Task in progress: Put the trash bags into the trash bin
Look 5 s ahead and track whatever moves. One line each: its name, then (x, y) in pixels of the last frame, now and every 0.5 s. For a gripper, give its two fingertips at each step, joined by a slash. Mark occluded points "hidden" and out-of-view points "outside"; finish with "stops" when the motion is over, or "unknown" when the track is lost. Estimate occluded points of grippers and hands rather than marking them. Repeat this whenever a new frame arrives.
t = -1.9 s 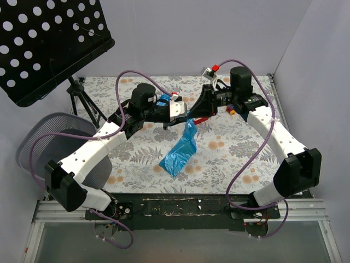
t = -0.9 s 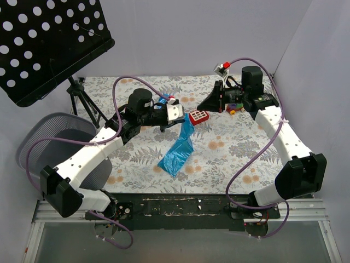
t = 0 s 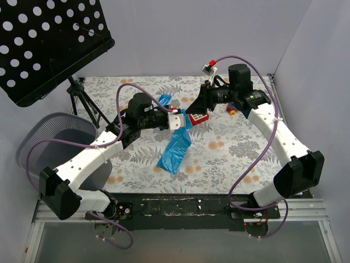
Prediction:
unrolled blue trash bag: (176, 146) (176, 145) (176, 145) (174, 145) (174, 143) (175, 143) (176, 142) (176, 143) (176, 143) (176, 142) (183, 137)
robot's left gripper: (183, 115)/(183, 117) (183, 114)/(183, 116) (183, 114)/(183, 115) (182, 111)/(182, 112) (181, 109)/(181, 110) (181, 113)/(182, 114) (182, 115)/(182, 117) (182, 116)/(183, 117) (183, 117)/(183, 118) (183, 115)/(183, 119) (182, 106)/(187, 112)
robot's right gripper: (185, 111)/(188, 107) (186, 112)/(189, 108) (185, 113)/(189, 109) (183, 114)/(185, 111) (184, 113)/(185, 112) (189, 109)/(189, 109) (193, 109)/(199, 103) (190, 114)/(193, 108) (187, 116)/(189, 112) (187, 117)/(187, 117) (199, 105)/(199, 105)

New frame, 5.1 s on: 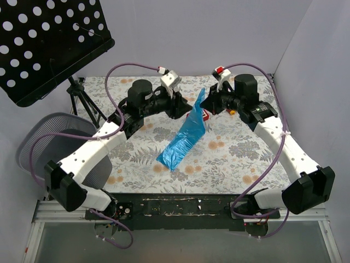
unrolled blue trash bag: (184, 136) (187, 131) (190, 127) (192, 119) (194, 102) (191, 106) (188, 116) (185, 125) stops
robot's left gripper: (187, 101)/(192, 107) (201, 106)/(202, 107) (191, 103)/(191, 104) (185, 96)/(186, 97) (188, 73)/(188, 74) (185, 72)/(185, 73) (191, 101)/(191, 102) (188, 102)/(189, 103) (187, 102)/(187, 104) stops
robot's right gripper: (200, 105)/(200, 105) (202, 105)/(202, 105) (217, 104)/(217, 104) (219, 102)/(219, 102) (221, 75)/(221, 75) (222, 84)/(222, 84) (205, 108)/(205, 108) (203, 131)/(205, 124) (199, 119)/(204, 109) (191, 122)/(197, 109) (194, 114)/(194, 114)

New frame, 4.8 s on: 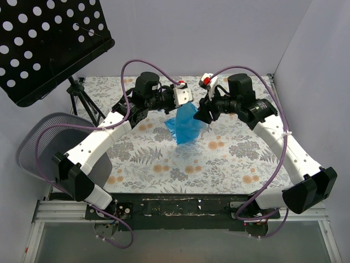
unrolled blue trash bag: (186, 124) (187, 123) (187, 123) (187, 122) (188, 120) (188, 118) (188, 116) (188, 116) (190, 117) stops
robot's left gripper: (187, 100)/(187, 102) (177, 89)/(184, 105) (189, 102)/(189, 103) (193, 104)/(196, 108) (200, 100)/(203, 103) (203, 100)/(204, 101) (197, 102)/(197, 102) (201, 101)/(204, 106) (204, 101)/(204, 101) (202, 101)/(205, 104) (204, 98)/(207, 101)
robot's right gripper: (193, 116)/(197, 110) (198, 113)/(198, 113) (197, 114)/(197, 114) (200, 111)/(200, 111) (201, 110)/(201, 110) (201, 109)/(201, 109) (203, 109)/(203, 109) (202, 109)/(202, 109) (203, 110)/(203, 110) (207, 111)/(207, 111) (207, 111)/(207, 111)

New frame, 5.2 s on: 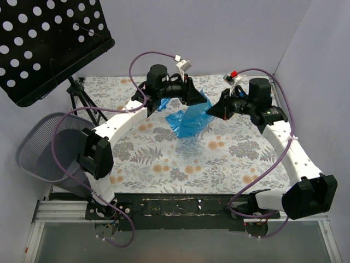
unrolled blue trash bag: (192, 117) (192, 117) (192, 117) (191, 120) (191, 126) (191, 128) (191, 121) (185, 124) stops
robot's left gripper: (205, 98)/(207, 100) (209, 98)/(211, 101) (210, 101)/(210, 101) (199, 102)/(206, 112) (191, 107)/(196, 116) (195, 112)/(196, 120) (199, 113)/(199, 114) (190, 117)/(190, 117) stops
robot's right gripper: (206, 111)/(206, 111) (207, 111)/(207, 111) (207, 110)/(207, 110) (204, 113)/(204, 113) (203, 119)/(203, 119) (204, 121)/(204, 121) (205, 124)/(208, 114) (206, 119)/(210, 110) (205, 118)/(209, 112) (204, 121)/(207, 117) (204, 121)/(204, 121)

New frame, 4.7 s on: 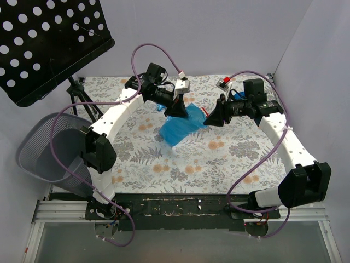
unrolled blue trash bag: (183, 125) (184, 124) (187, 122) (189, 121) (190, 121) (190, 121) (191, 121) (192, 122) (192, 121) (193, 119) (197, 117)
robot's left gripper: (189, 117)/(189, 118) (188, 111)/(188, 119) (172, 78)/(176, 83) (208, 97)/(208, 99) (208, 100)/(209, 102) (208, 103)/(209, 106) (209, 107)/(210, 110) (211, 112)/(211, 112) (197, 107)/(198, 107) (189, 100)/(190, 101) (188, 99)/(189, 100)
robot's right gripper: (203, 122)/(205, 119) (203, 120)/(203, 120) (204, 113)/(204, 113) (207, 110)/(207, 110) (208, 109)/(208, 109) (208, 110)/(208, 110) (207, 112)/(207, 112) (208, 114)/(208, 114) (210, 115)/(210, 115) (221, 111)/(221, 111) (226, 109)/(226, 109)

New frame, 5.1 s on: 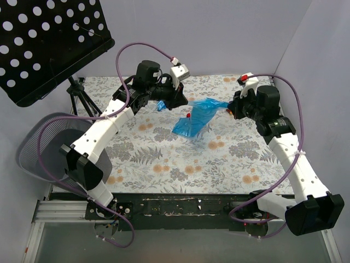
unrolled blue trash bag: (199, 116) (199, 118) (198, 117) (195, 115) (194, 116) (193, 116) (190, 113) (187, 110) (183, 115) (181, 118) (181, 119)
robot's left gripper: (187, 102)/(188, 102) (185, 104)/(192, 115) (194, 98)/(200, 108) (195, 92)/(197, 95) (191, 90)/(192, 91) (197, 97)/(197, 97) (198, 96)/(198, 97) (194, 89)/(195, 90) (188, 95)/(189, 96) (189, 98)/(189, 99) (191, 102)/(191, 103)
robot's right gripper: (229, 105)/(229, 105) (225, 100)/(225, 100) (222, 98)/(222, 98) (218, 105)/(218, 105) (215, 107)/(221, 102) (195, 100)/(205, 89) (198, 97)/(210, 87) (210, 105)/(218, 101) (197, 111)/(204, 95) (192, 103)/(199, 92) (189, 102)/(197, 91)

